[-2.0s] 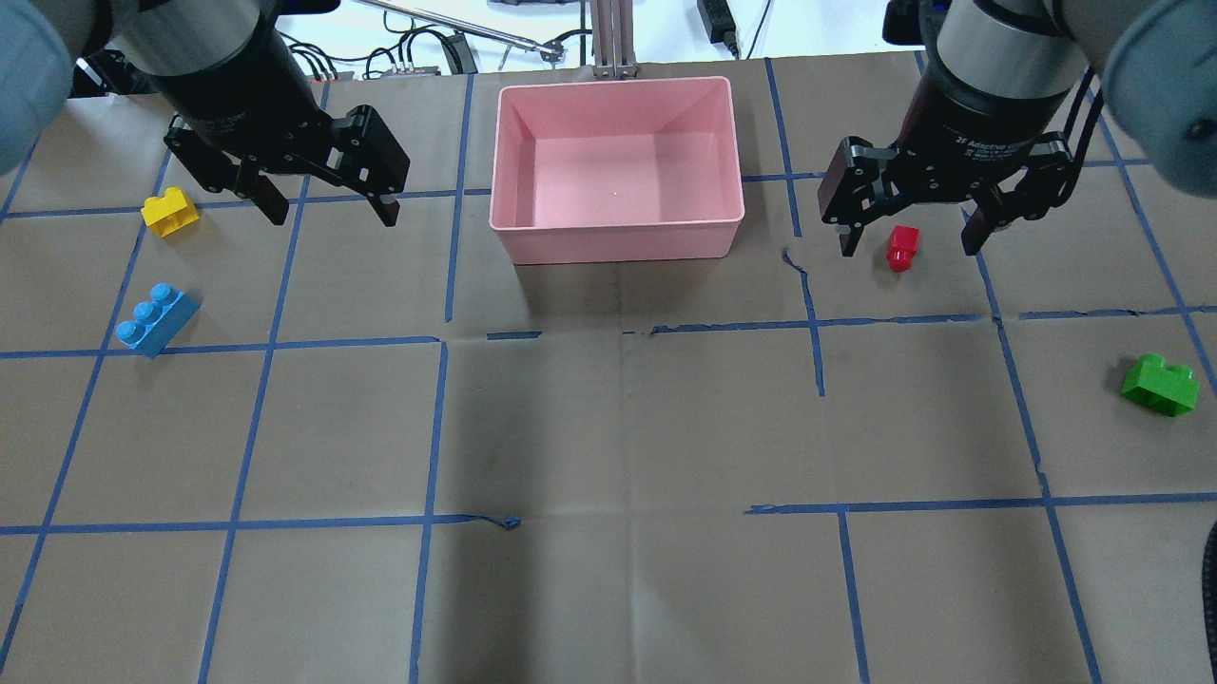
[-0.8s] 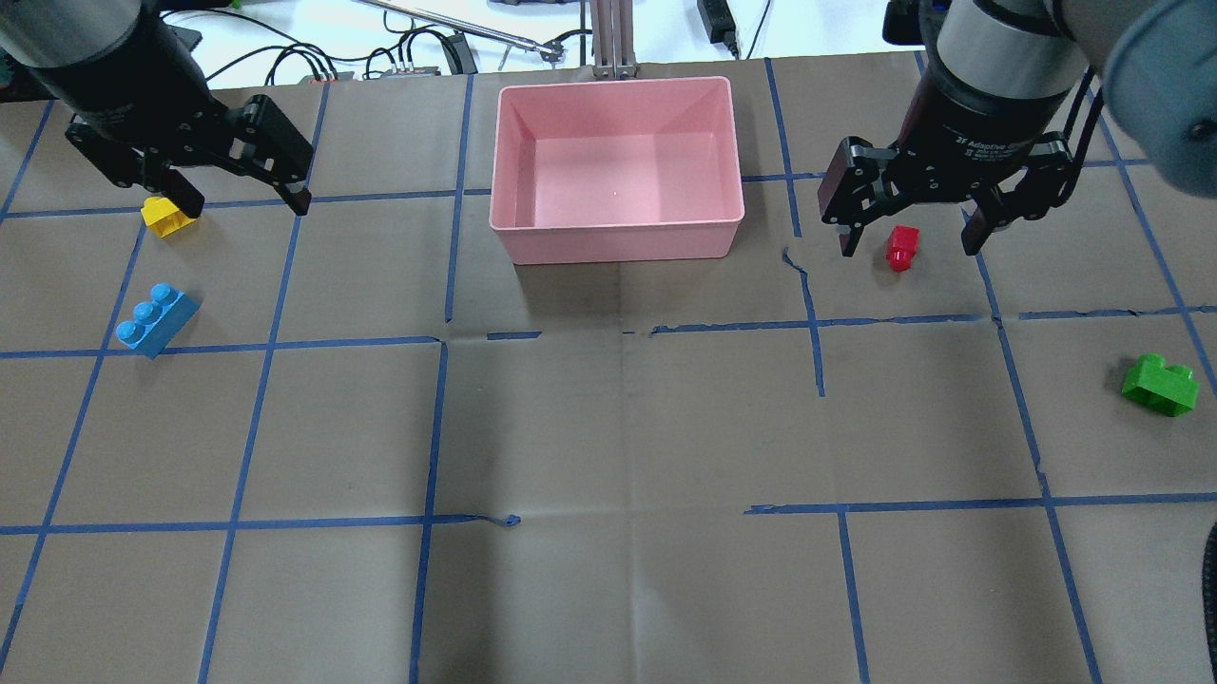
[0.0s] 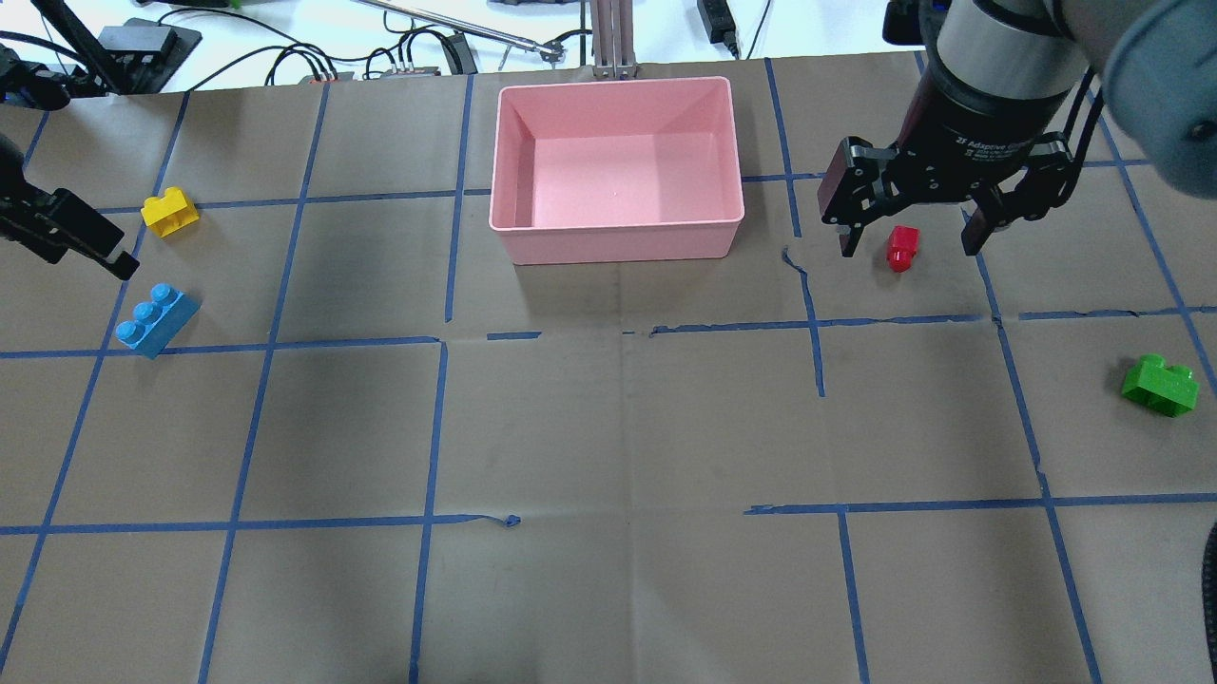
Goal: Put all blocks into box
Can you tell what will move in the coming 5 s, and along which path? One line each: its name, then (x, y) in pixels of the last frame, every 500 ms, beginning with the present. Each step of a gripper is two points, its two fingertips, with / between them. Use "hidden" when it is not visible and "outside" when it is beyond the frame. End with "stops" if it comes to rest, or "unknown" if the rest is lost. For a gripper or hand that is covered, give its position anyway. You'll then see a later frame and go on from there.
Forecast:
blue block: (158, 319) (158, 319) (158, 319) (158, 319) (158, 319) (158, 319) (266, 234) (375, 148) (464, 113) (518, 137) (560, 177)
robot's left gripper: (66, 258)/(133, 272) (68, 262)/(121, 285) (79, 276)/(123, 303) (106, 299)/(146, 324) (133, 321)/(168, 345) (141, 312)/(154, 323) (204, 221)/(217, 236) (347, 134)/(357, 154) (448, 105)/(458, 127) (506, 133)/(515, 154) (562, 174)/(568, 195)
robot's right gripper: (848, 248)/(959, 248) (847, 249)/(958, 248) (872, 241)/(982, 240) (999, 219)/(1107, 224) (1109, 209)/(1215, 222) (1209, 221)/outside outside (1204, 312)/outside (1152, 350)/outside (1138, 360)/outside (1131, 366)/(1208, 391)

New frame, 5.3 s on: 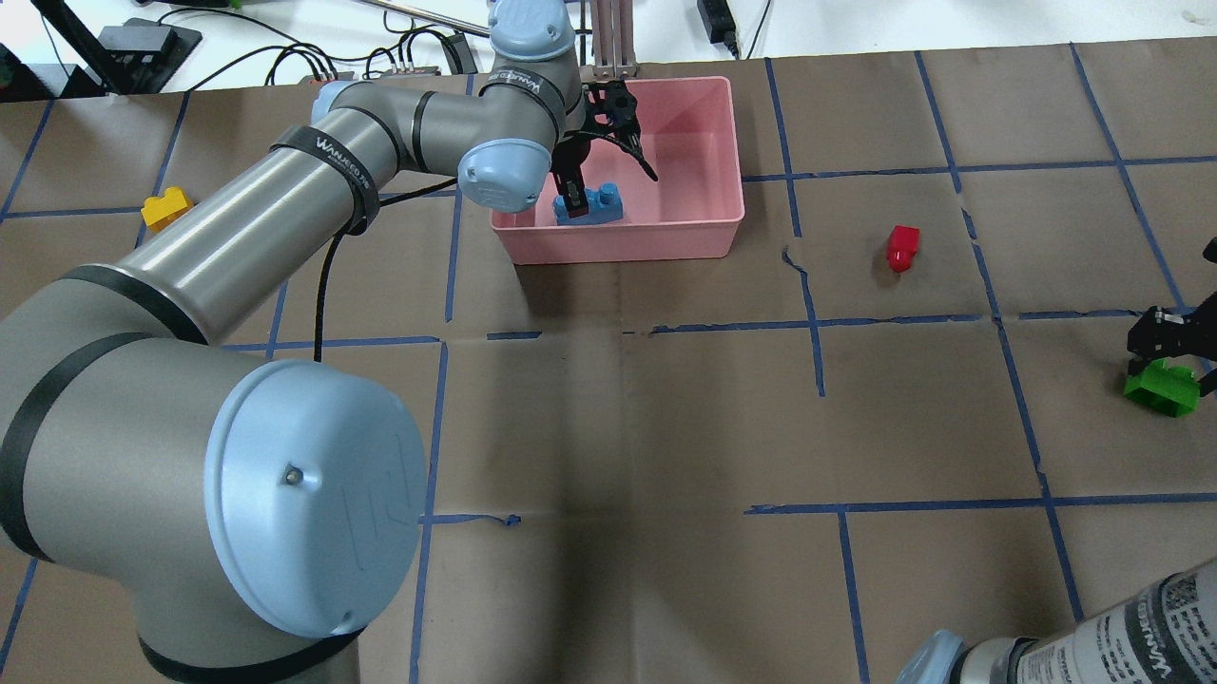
green block: (1160, 384) (1168, 382) (1108, 275) (982, 188) (787, 162) (722, 181) (658, 200) stops
yellow block: (169, 211) (169, 211) (169, 211) (169, 211) (169, 211) (169, 211) (169, 211) (174, 214) (178, 217) (191, 205) (248, 161)
robot's left gripper: (568, 182)/(575, 207) (543, 136)/(561, 191) (436, 82)/(469, 139) (253, 102)/(299, 145) (140, 155)/(175, 197) (129, 182)/(153, 229) (140, 184)/(159, 231) (152, 192)/(170, 238) (161, 201)/(176, 239) (181, 203)/(186, 216) (229, 161)/(230, 164)
robot's right gripper: (1135, 370)/(1199, 391) (1154, 353)/(1213, 371) (1133, 248)/(1198, 259) (943, 171)/(1003, 172) (704, 150)/(756, 151) (619, 166)/(671, 168) (641, 134)/(707, 137) (791, 73)/(864, 79) (890, 154)/(962, 165) (879, 243)/(946, 257) (871, 263)/(936, 276)

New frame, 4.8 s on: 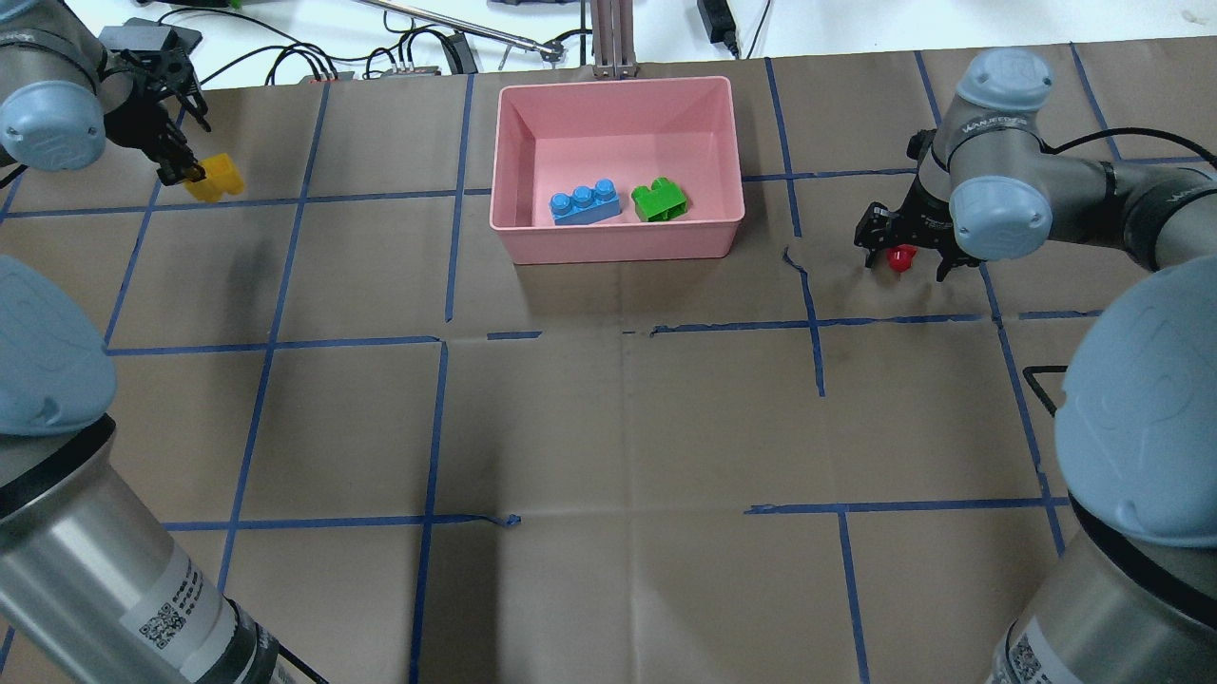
yellow block: (213, 177) (319, 129) (450, 133) (540, 144) (553, 170) stops
red block: (901, 247) (901, 247) (905, 248) (912, 219) (928, 129) (843, 80) (696, 110) (661, 127) (646, 147) (626, 167) (626, 167)
robot's left gripper: (205, 179)/(206, 181) (305, 132)/(307, 135) (472, 120)/(474, 123) (556, 164)/(565, 173) (533, 141)/(572, 175) (427, 107)/(485, 146) (338, 127)/(414, 160) (301, 199)/(389, 214) (304, 231)/(393, 241) stops
robot's right gripper: (872, 263)/(937, 276) (873, 254)/(934, 267) (886, 257)/(913, 263) (898, 223)/(922, 229) (917, 134)/(944, 140) (825, 92)/(853, 96) (659, 124)/(687, 126) (617, 140)/(670, 143) (613, 139)/(679, 144) (618, 142)/(685, 146) (700, 100)/(778, 100)

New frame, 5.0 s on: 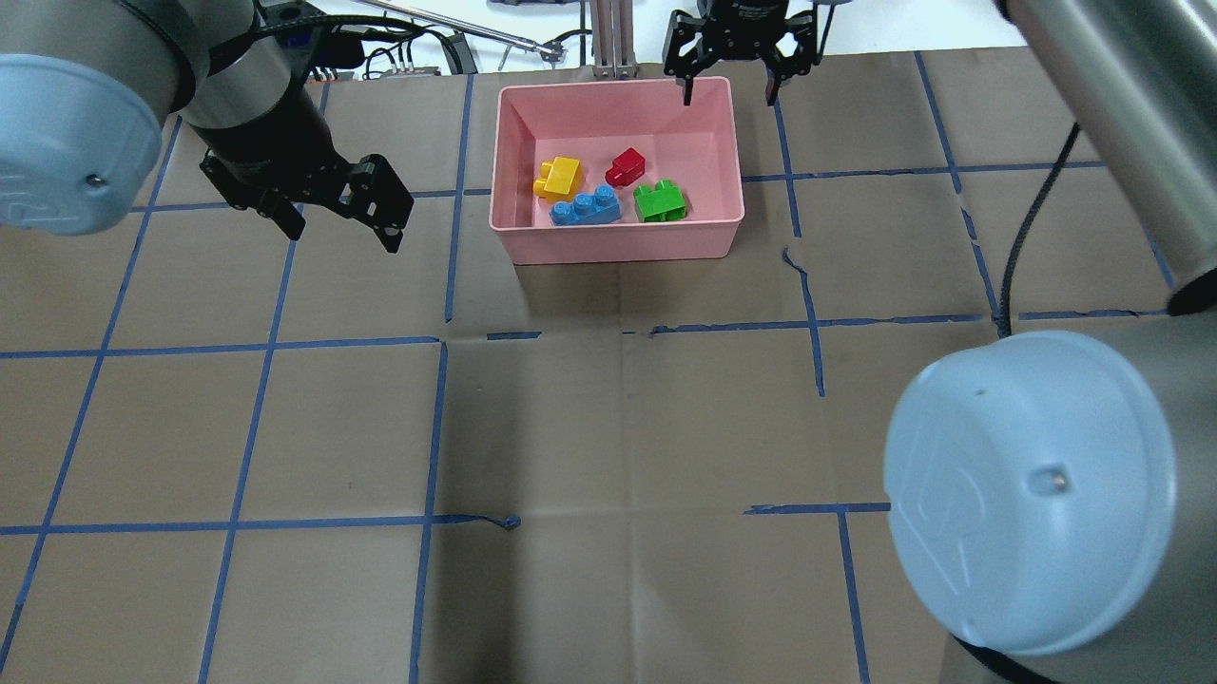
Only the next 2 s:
robot's right gripper: (700, 100)/(778, 100) (812, 135)/(901, 128) (834, 221)/(936, 213) (840, 231)/(946, 225) (839, 227)/(945, 222)

